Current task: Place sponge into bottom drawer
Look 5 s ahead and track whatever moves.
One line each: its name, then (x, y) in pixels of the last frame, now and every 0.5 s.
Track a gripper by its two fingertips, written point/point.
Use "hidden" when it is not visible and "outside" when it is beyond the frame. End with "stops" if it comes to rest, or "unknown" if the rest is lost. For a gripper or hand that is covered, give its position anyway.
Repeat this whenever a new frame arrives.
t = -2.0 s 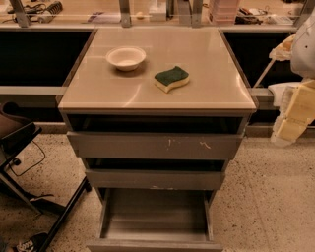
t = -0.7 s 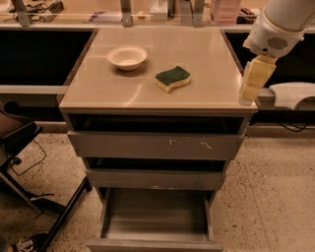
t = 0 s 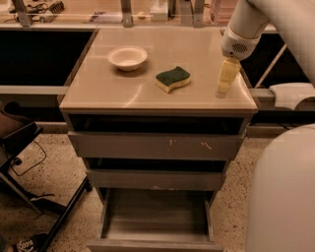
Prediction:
gripper with yellow fingers: (220, 96)/(220, 58) (211, 98)/(210, 62) (212, 98)/(211, 62) (200, 92)/(194, 57) (188, 85)/(181, 50) (185, 88)/(176, 55) (179, 100)/(165, 69) (177, 99)/(164, 69) (176, 99)/(163, 69) (174, 97)/(164, 70) (172, 94)/(164, 72)

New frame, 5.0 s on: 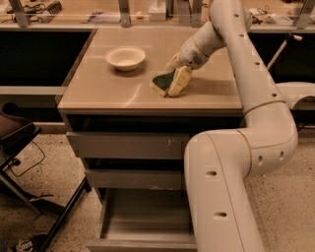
green and yellow sponge: (169, 82) (179, 74) (209, 47) (232, 72) (235, 79) (242, 87) (250, 95) (244, 92) (243, 84) (242, 69) (241, 42)
gripper with yellow fingers: (172, 94)/(164, 72) (179, 84)/(174, 67) (204, 58)/(200, 45) (225, 82)/(220, 69) (227, 88)/(223, 75) (234, 94)/(230, 82) (241, 101)/(236, 89) (235, 97)/(231, 85) (233, 90)/(230, 78) (230, 74)/(228, 63) (227, 48)/(225, 38)

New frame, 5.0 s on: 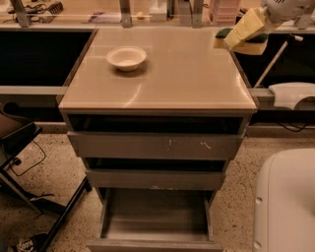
green and yellow sponge: (241, 42) (230, 37) (207, 26) (211, 25) (234, 15) (253, 5) (253, 7) (263, 21) (263, 25) (260, 46) (254, 101)
gripper with yellow fingers: (227, 48)/(225, 38) (217, 43)/(215, 33) (195, 33)/(194, 24) (198, 32)/(197, 23) (219, 19)/(218, 12) (236, 7)/(234, 0) (236, 8)/(234, 1) (245, 22)/(242, 14) (244, 25)/(242, 18) (243, 45)/(242, 39) (241, 96)/(241, 95)

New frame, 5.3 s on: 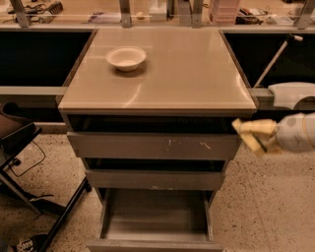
green and yellow sponge: (250, 137) (252, 149) (243, 167) (233, 180) (225, 183) (205, 200) (198, 206) (188, 210) (185, 207) (181, 206) (173, 201)
gripper with yellow fingers: (239, 129)/(241, 132) (242, 141)/(243, 143) (234, 158)/(236, 161) (225, 171)/(227, 175) (218, 176)/(220, 179) (197, 192)/(199, 196) (190, 198)/(192, 201) (180, 202)/(182, 205) (177, 200)/(179, 203) (174, 199)/(175, 203) (167, 195)/(168, 199)

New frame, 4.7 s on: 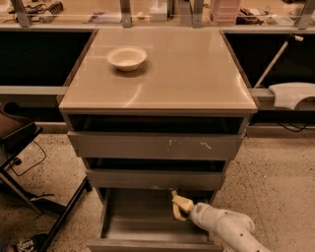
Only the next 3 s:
green and yellow sponge: (180, 205) (173, 202) (174, 204) (170, 216) (170, 219) (172, 218) (174, 218)
gripper with yellow fingers: (173, 199)/(174, 202) (167, 196)/(168, 199) (167, 198)/(169, 201) (165, 209)/(166, 212) (165, 212)/(166, 216) (167, 211)/(168, 215) (169, 211)/(170, 215)

